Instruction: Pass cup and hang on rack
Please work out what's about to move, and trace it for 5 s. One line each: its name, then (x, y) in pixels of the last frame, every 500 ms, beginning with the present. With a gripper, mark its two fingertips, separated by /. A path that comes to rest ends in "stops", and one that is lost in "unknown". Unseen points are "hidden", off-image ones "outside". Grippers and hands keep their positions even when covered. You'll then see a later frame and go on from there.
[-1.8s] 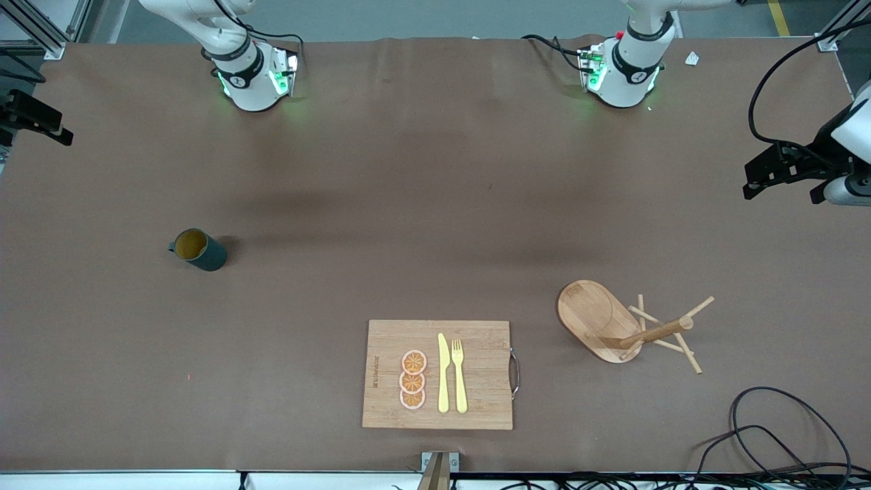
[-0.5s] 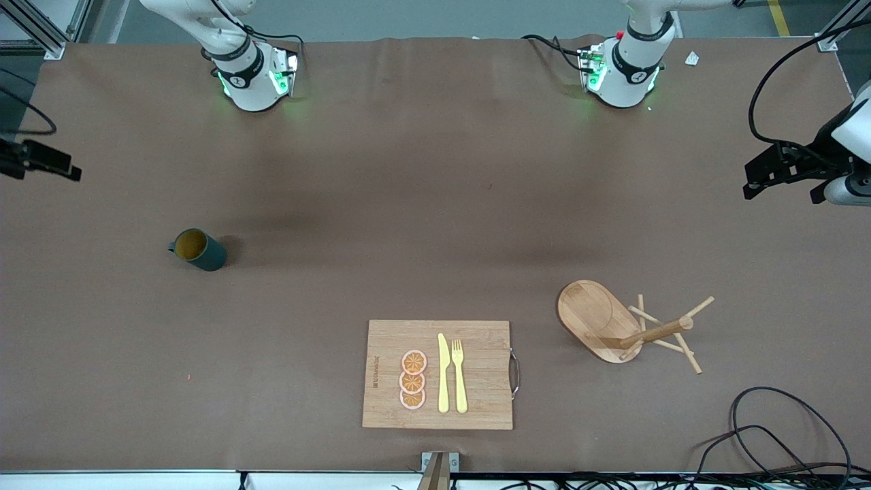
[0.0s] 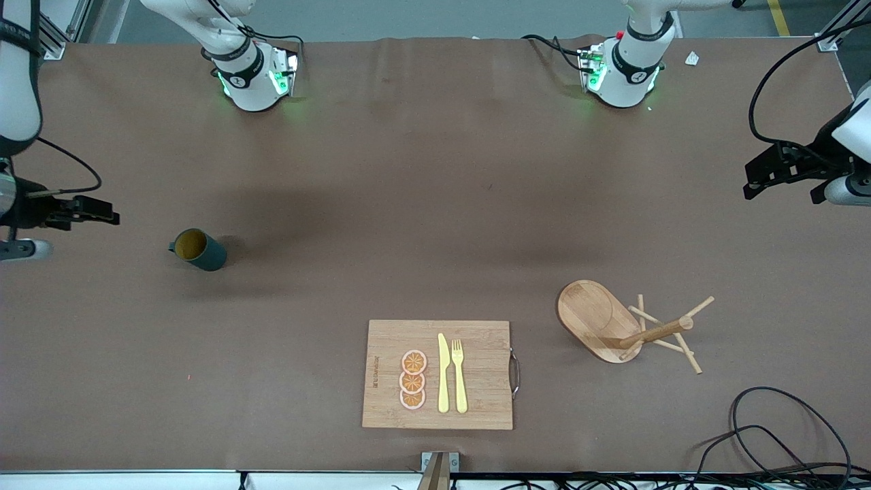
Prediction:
dark teal cup: (199, 250) (199, 250) (200, 250) (202, 251) (230, 248) (301, 239) (372, 229) (415, 222) (443, 217) stops
robot's left gripper: (748, 195)/(810, 198) (748, 195)/(810, 199) (748, 195)/(810, 199) (748, 195)/(810, 199) (748, 195)/(810, 199) (748, 195)/(810, 199) (748, 195)/(810, 199) (748, 195)/(810, 199) (748, 195)/(810, 199) (742, 194)/(803, 199) (720, 200)/(778, 206)
robot's right gripper: (71, 225)/(116, 220) (133, 246)/(169, 230) (156, 268)/(187, 246) (175, 266)/(191, 254) (190, 258)/(191, 257) (252, 249)/(253, 249) (354, 227)/(355, 227) (410, 223)/(412, 223) (426, 218)/(428, 217) (434, 218)/(442, 216) (421, 221)/(455, 213)

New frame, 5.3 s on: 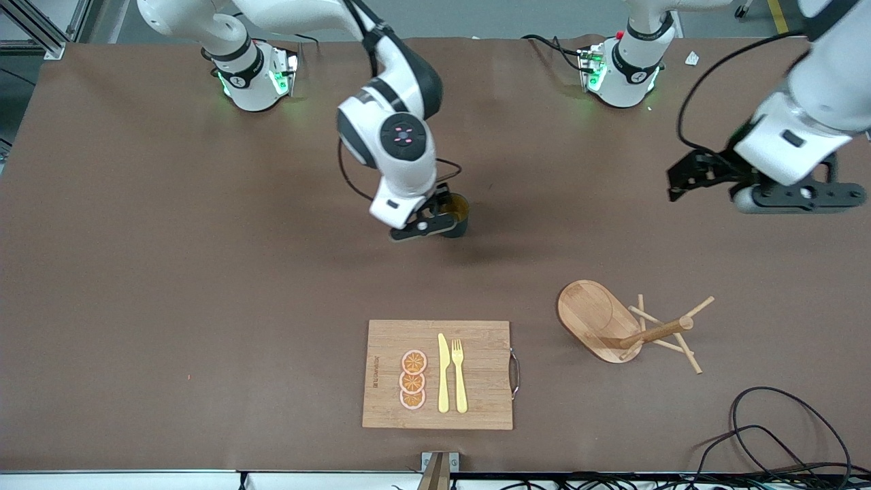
robot's left gripper: (673, 196)/(729, 197) (603, 194)/(655, 183) (508, 191)/(550, 166) (453, 197)/(487, 170) (435, 207)/(462, 180) (421, 213)/(446, 189) (419, 221)/(445, 198) (418, 220)/(442, 198) (427, 219)/(440, 207) (431, 216)/(437, 212) (426, 217)/(432, 212)
robot's right gripper: (398, 217)/(436, 207) (262, 228)/(307, 227) (150, 236)/(199, 238) (88, 230)/(138, 231) (64, 231)/(114, 229) (61, 231)/(111, 228) (64, 213)/(115, 213) (57, 183)/(108, 183) (45, 160)/(99, 158) (43, 154)/(97, 153) (26, 131)/(82, 131)

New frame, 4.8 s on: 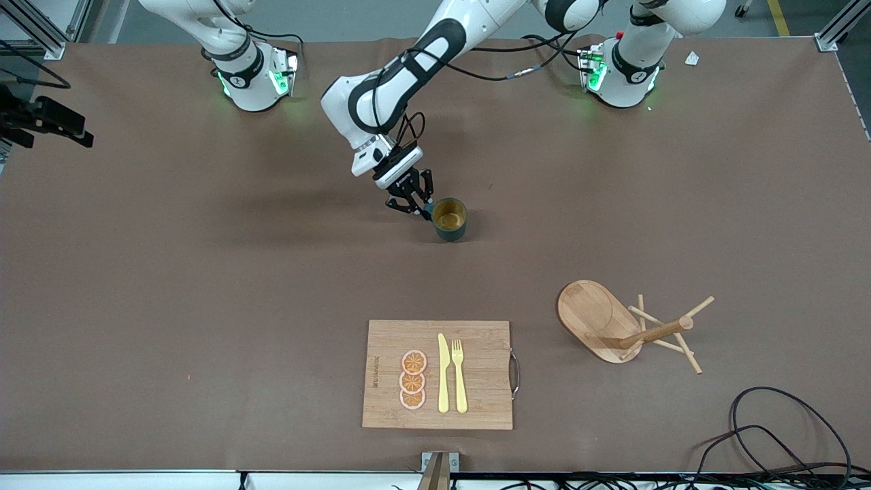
dark teal cup: (448, 219) (455, 217) (485, 230) (524, 243) (563, 255) (593, 270) (622, 286) (633, 299) (641, 307) (632, 311) (630, 316)
robot's left gripper: (428, 218)/(433, 213) (426, 213)/(432, 208) (456, 218)/(463, 212) (503, 234)/(509, 227) (570, 253)/(574, 245) (608, 267)/(611, 260) (637, 282)/(638, 276) (649, 295)/(649, 288) (661, 303)/(660, 297) (670, 313)/(661, 290) (690, 310)/(681, 280)
robot's right gripper: (34, 143)/(90, 142) (27, 123)/(83, 123) (18, 116)/(76, 116) stops

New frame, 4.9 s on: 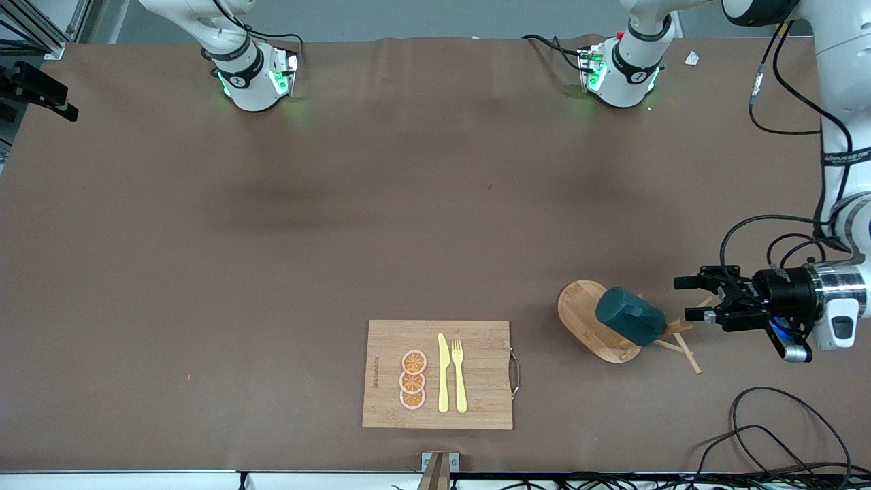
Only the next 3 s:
robot's left gripper: (687, 313)/(676, 284) (711, 279)/(716, 254) (717, 226)/(757, 214) (711, 196)/(764, 191) (706, 182)/(760, 183) (711, 182)/(768, 183) (736, 185)/(797, 187)

